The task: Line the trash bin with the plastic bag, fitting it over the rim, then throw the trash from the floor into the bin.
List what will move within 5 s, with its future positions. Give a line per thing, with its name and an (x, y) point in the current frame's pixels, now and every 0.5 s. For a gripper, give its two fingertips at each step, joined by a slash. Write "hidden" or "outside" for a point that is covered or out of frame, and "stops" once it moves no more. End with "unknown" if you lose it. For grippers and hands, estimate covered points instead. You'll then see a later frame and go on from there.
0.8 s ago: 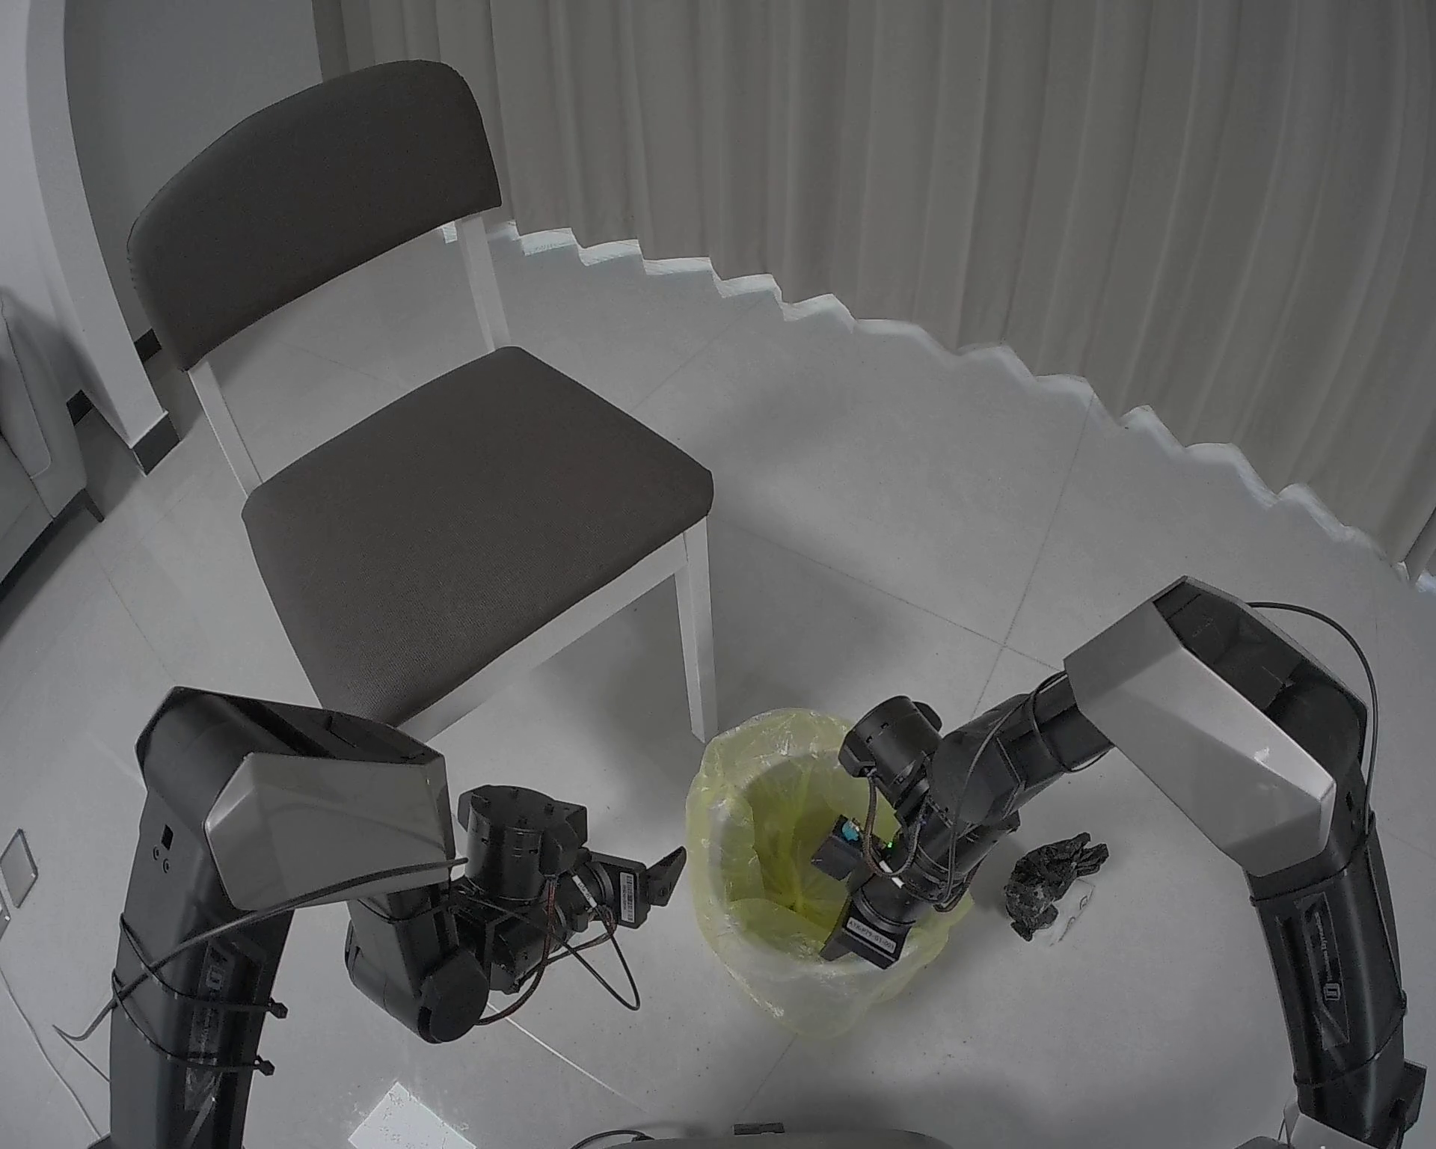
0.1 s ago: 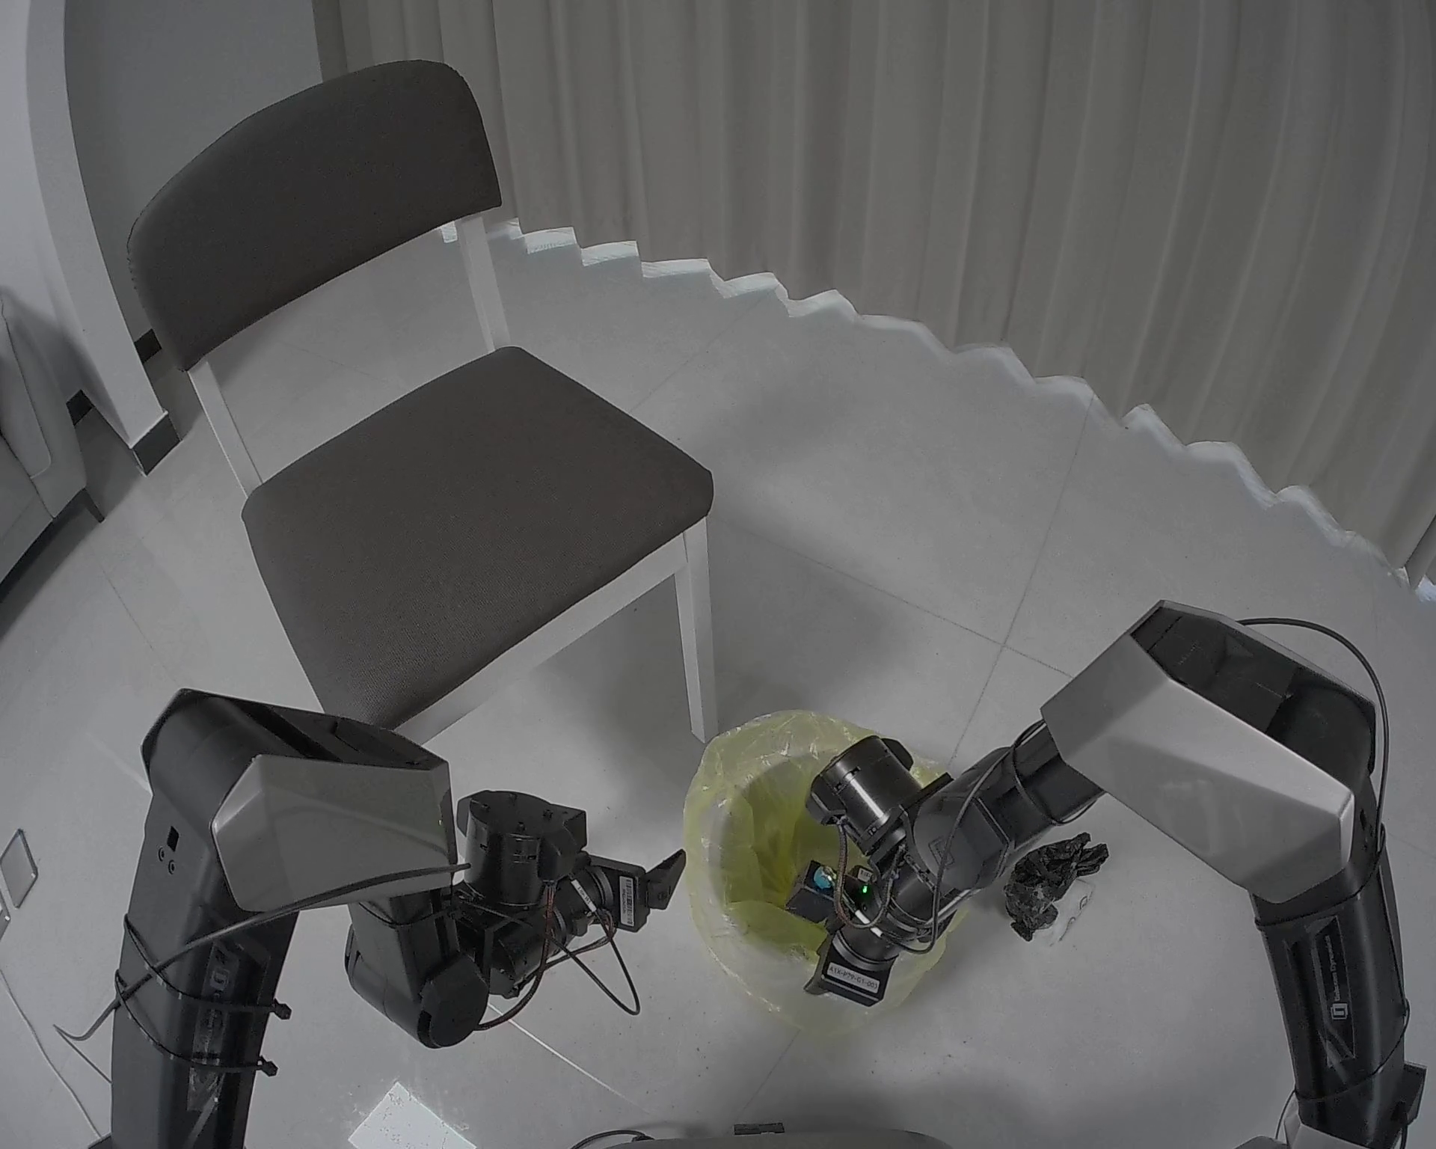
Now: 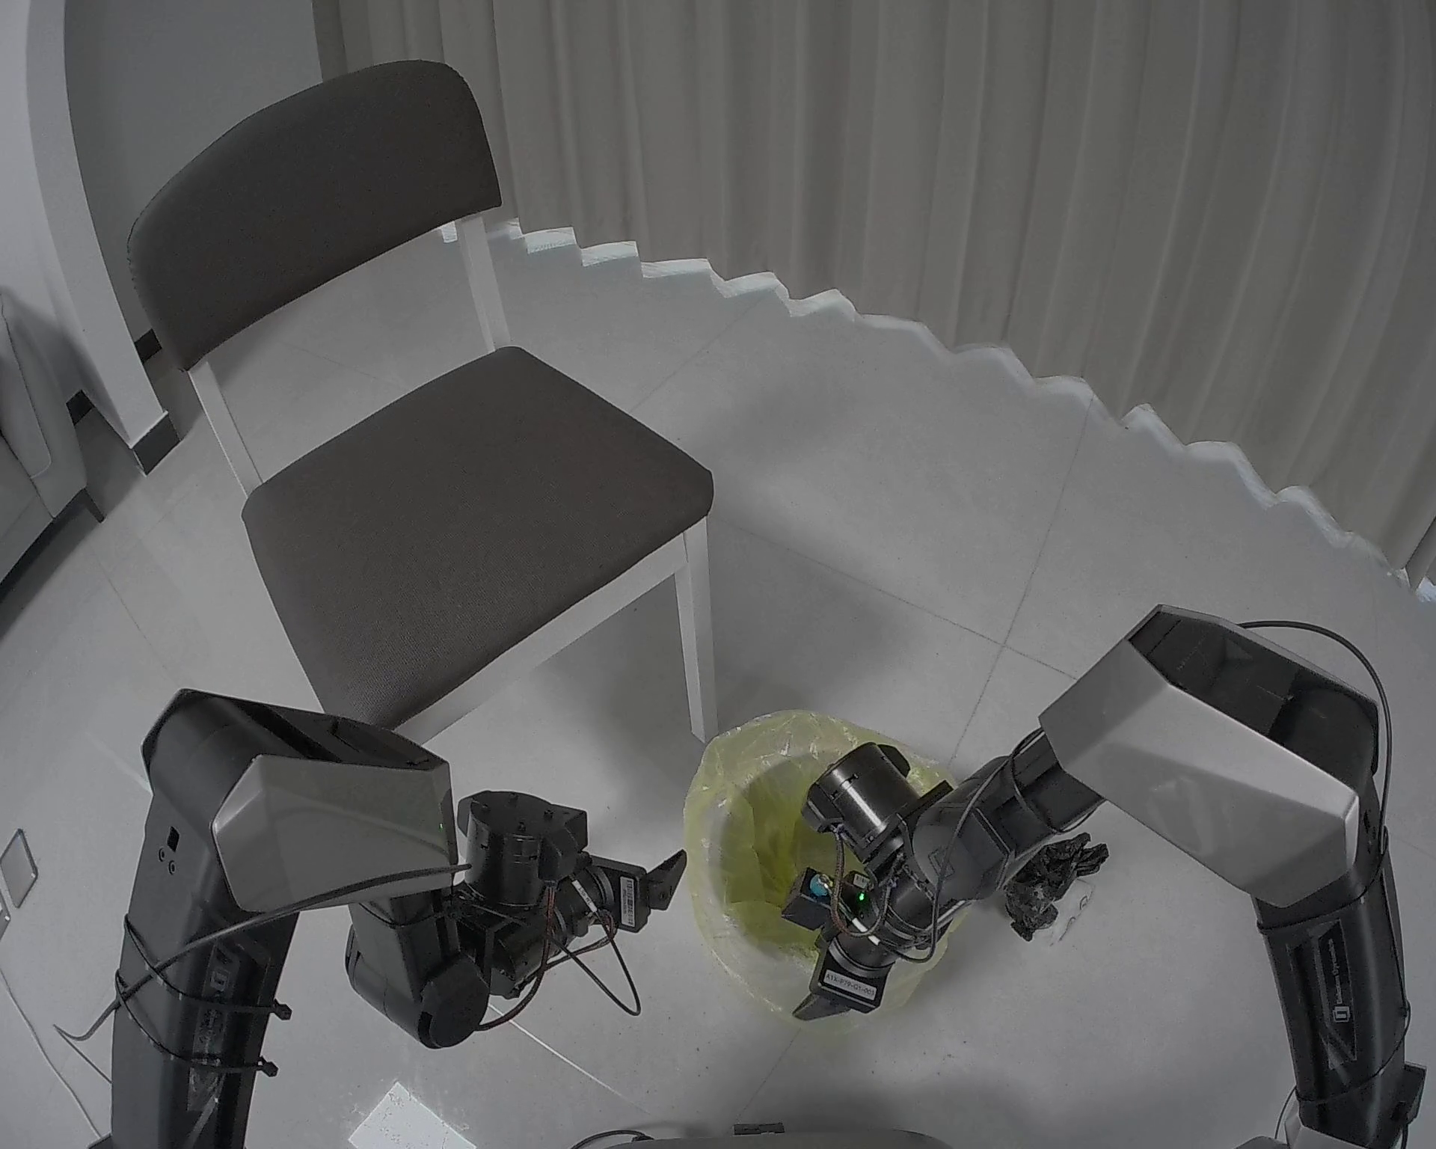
crumpled black and white trash: (1055, 889) (1055, 889) (1055, 889) (1055, 889) (1055, 889) (1052, 890) (1052, 859) (1023, 820) (943, 846) (863, 871) (821, 882)
robot's right gripper: (801, 1011)/(823, 947) (830, 995)/(866, 904) (968, 869)/(1018, 799) (1011, 764)/(1065, 712) (1026, 842)/(1077, 801) (1028, 875)/(1078, 835) (1060, 864)/(1065, 859) (1066, 676)/(1069, 673) (915, 679)/(918, 673) (829, 831)/(832, 825) (845, 844)/(848, 839)

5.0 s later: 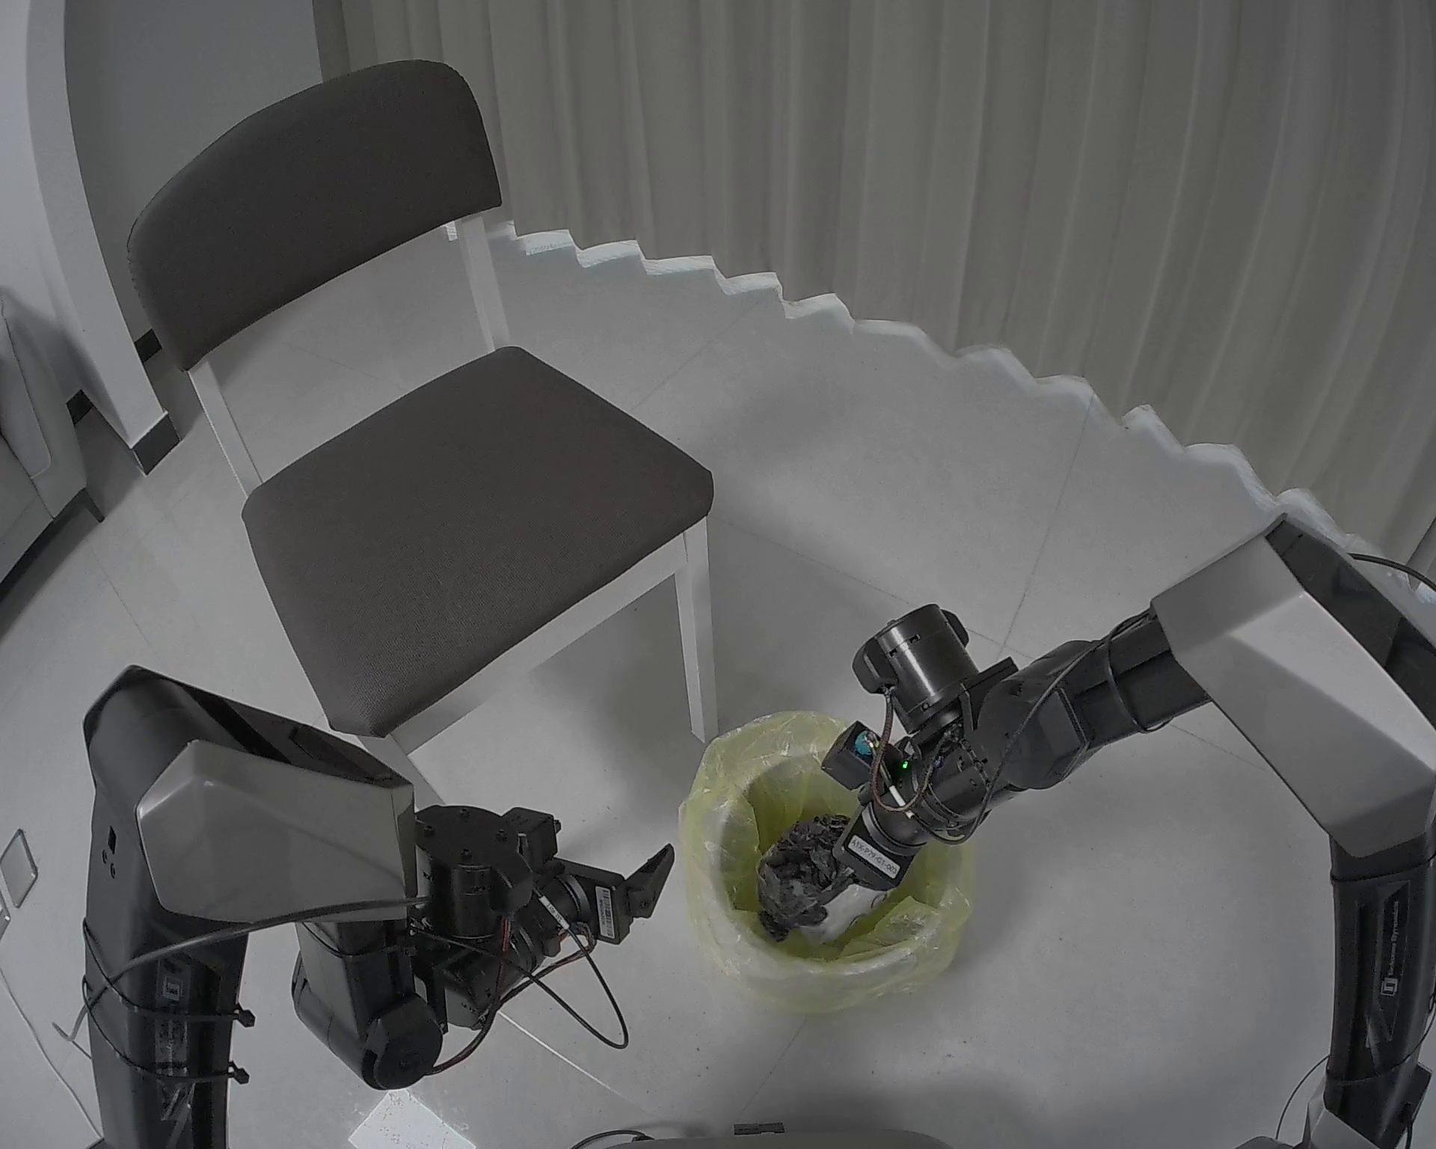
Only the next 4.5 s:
robot's left gripper: (562, 831)/(670, 859) (563, 837)/(670, 864) (563, 840)/(670, 867) (530, 821)/(636, 845) (464, 807)/(582, 841) (364, 756)/(488, 793) (219, 780)/(328, 821) (61, 801)/(138, 837) (82, 948)/(169, 1004) (58, 948)/(153, 995)
robot's right gripper: (845, 844)/(848, 839) (838, 849)/(843, 843) (822, 873)/(879, 793) (965, 762)/(1036, 690) (1164, 766)/(1240, 690) (1323, 784)/(1403, 708) (1406, 841)/outside (1426, 992)/outside (1423, 960)/outside (1377, 943)/outside

